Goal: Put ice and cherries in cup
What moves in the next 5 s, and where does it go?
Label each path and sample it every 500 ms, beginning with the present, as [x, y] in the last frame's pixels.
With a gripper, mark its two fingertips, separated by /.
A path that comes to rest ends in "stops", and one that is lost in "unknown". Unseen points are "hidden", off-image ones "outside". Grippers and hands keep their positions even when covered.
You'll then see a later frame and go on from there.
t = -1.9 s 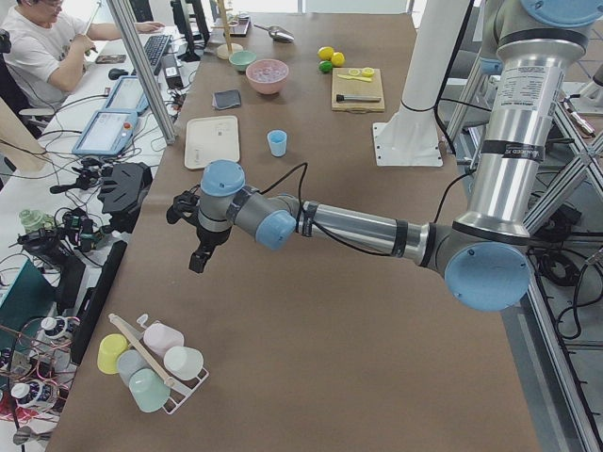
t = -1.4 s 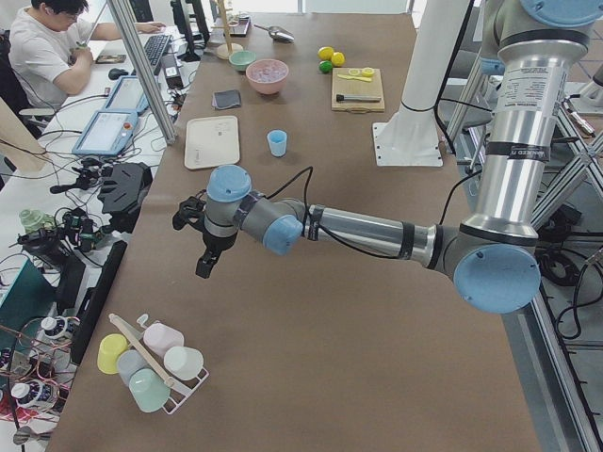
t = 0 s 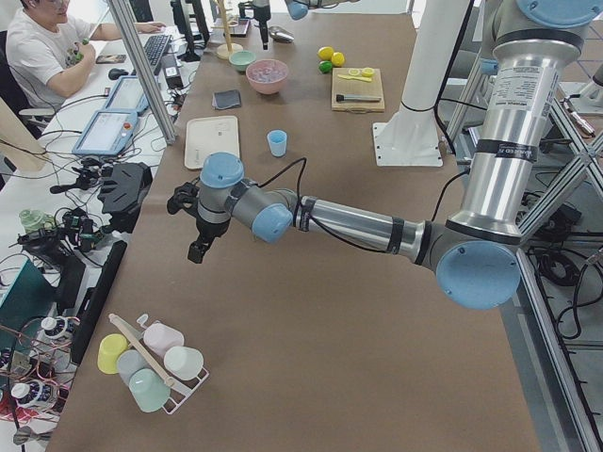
clear ice cube: [266, 78] [266, 78] [266, 78] [266, 78] [266, 78] [266, 78] [265, 77] [261, 75] [261, 88] [263, 105] [265, 121]
robot's right gripper: [263, 47]/[261, 37] [259, 67]/[255, 57] [259, 72]/[255, 62] [261, 76]/[258, 67] [264, 80]/[261, 71] [264, 82]/[261, 74] [262, 81]/[259, 76] [257, 73]/[256, 69] [252, 71]/[251, 66] [253, 94]/[253, 88] [262, 121]/[262, 115]

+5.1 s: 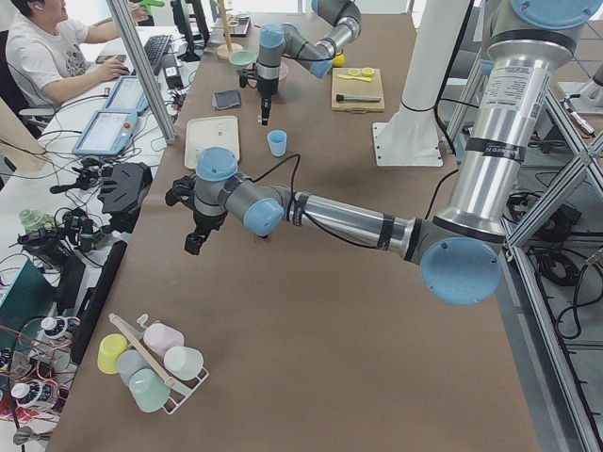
clear ice cube: [265, 123] [269, 129] [274, 135] [277, 139] hidden hidden hidden hidden hidden hidden hidden
robot's left gripper: [195, 252]/[214, 230] [195, 251]/[215, 230] [194, 250]/[214, 229] [195, 251]/[215, 229] [196, 249]/[216, 228] [204, 236]/[221, 215] [211, 234]/[228, 212] [223, 246]/[239, 223] [226, 246]/[241, 223] [223, 243]/[238, 219] [213, 220]/[229, 198]
robot's right gripper: [262, 124]/[263, 118] [270, 134]/[270, 127] [275, 138]/[274, 130] [272, 136]/[272, 123] [255, 101]/[256, 90] [257, 73]/[255, 63] [261, 76]/[258, 68] [261, 79]/[257, 71] [261, 79]/[257, 71] [264, 78]/[260, 69] [262, 70]/[259, 61]

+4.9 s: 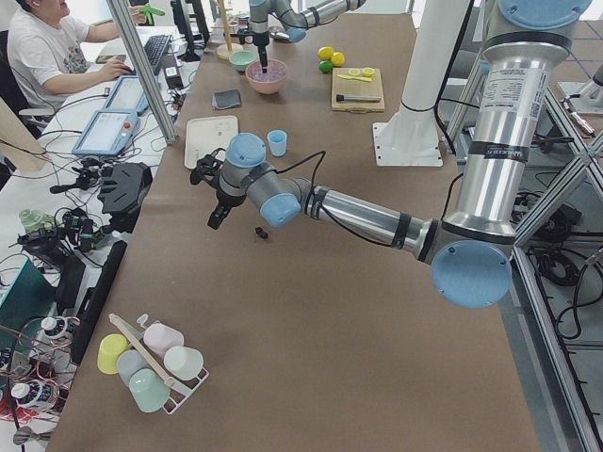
clear ice cube: [266, 79] [266, 79] [266, 79] [266, 79] [266, 79] [265, 77] [264, 76] [261, 73] [261, 77] [265, 101] [270, 125]
robot's right gripper: [262, 70]/[259, 61] [264, 75]/[261, 65] [264, 79]/[261, 70] [264, 81]/[261, 74] [263, 81]/[261, 74] [263, 83]/[261, 77] [263, 82]/[261, 78] [259, 68]/[258, 65] [257, 73]/[256, 69] [261, 107]/[261, 103] [267, 127]/[267, 122]

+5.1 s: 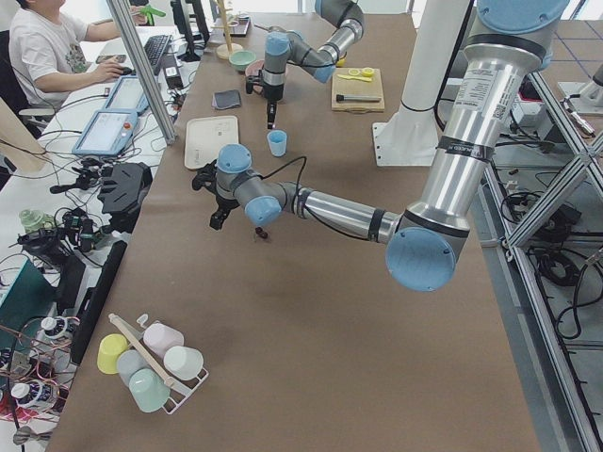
dark red cherries: [262, 233] [262, 233] [262, 233] [262, 233] [262, 233] [262, 233] [262, 233] [261, 221] [262, 177] [269, 151] [278, 132]
robot's left gripper: [218, 227]/[234, 207] [219, 226]/[234, 206] [226, 228]/[240, 207] [243, 235]/[256, 216] [248, 245]/[260, 226] [254, 240]/[262, 226] [257, 233]/[262, 224] [260, 219]/[262, 215] [261, 180]/[263, 176] [275, 143]/[276, 139] [283, 130]/[284, 126]
robot's right gripper: [268, 128]/[268, 124] [272, 133]/[272, 128] [273, 136]/[273, 125] [259, 113]/[259, 102] [258, 61]/[256, 53] [270, 38]/[265, 30] [272, 37]/[267, 29] [272, 40]/[267, 31] [274, 40]/[267, 32] [279, 22]/[273, 14] [287, 12]/[282, 6]

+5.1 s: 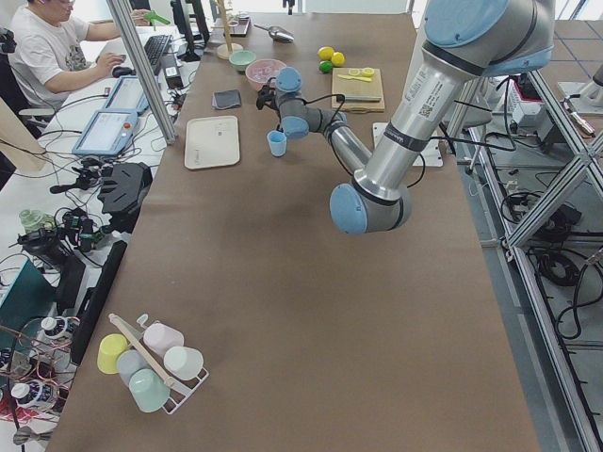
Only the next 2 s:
robot's left gripper: [283, 128]/[284, 125] [279, 129]/[281, 126] [276, 133]/[279, 127] [263, 146]/[271, 127] [228, 199]/[240, 178]

